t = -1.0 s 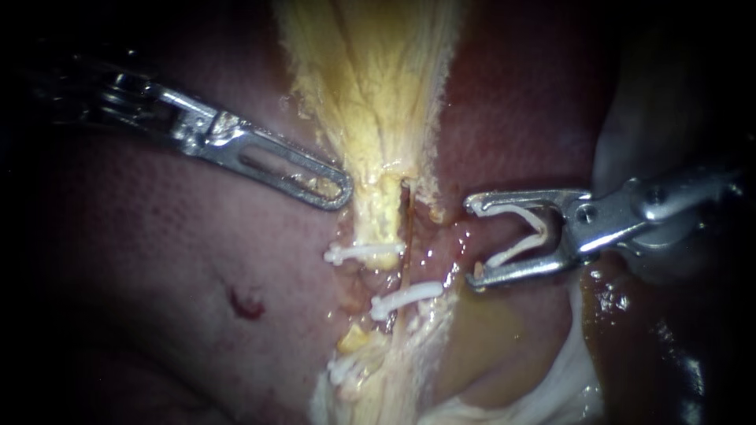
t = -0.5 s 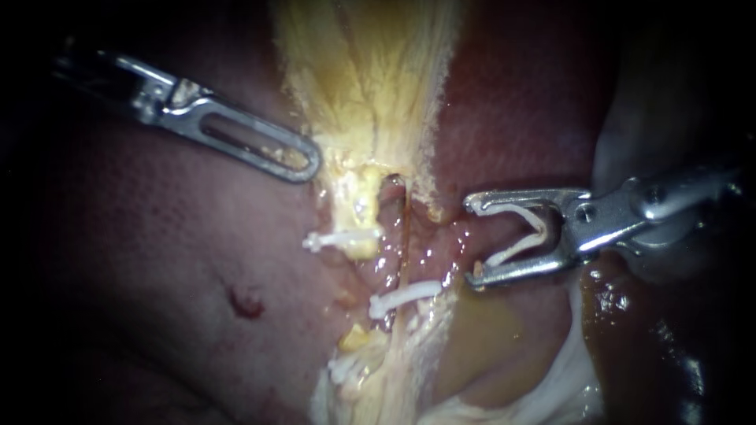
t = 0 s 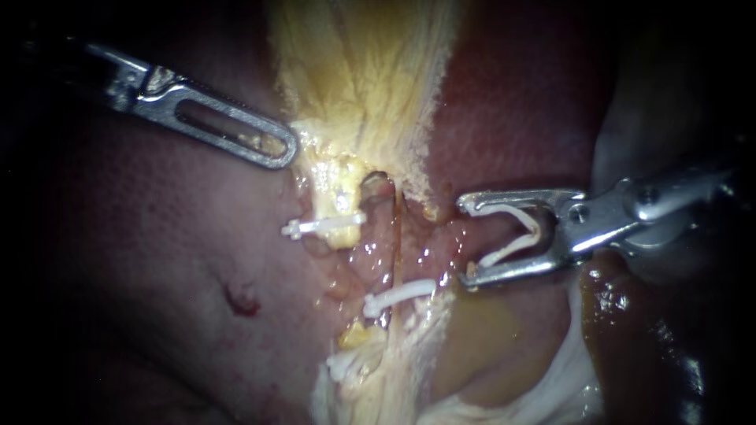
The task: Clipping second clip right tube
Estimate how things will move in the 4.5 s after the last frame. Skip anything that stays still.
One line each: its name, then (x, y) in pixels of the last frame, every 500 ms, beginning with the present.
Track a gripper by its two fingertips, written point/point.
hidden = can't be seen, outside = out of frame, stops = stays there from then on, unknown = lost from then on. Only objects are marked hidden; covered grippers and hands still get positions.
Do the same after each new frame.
white surgical clip: (504, 236) (471, 247) (457, 253) (442, 260) (420, 271) (408, 300) (407, 311) (407, 311) (408, 306) (408, 302)
right gripper: (459, 202)/(461, 283) (428, 217)/(430, 297) (418, 225)/(416, 298) (408, 233)/(402, 299) (386, 245)/(379, 310) (364, 277)/(368, 342) (357, 290)/(371, 354) (360, 299)/(370, 348) (359, 305)/(366, 333) (357, 308)/(361, 320)

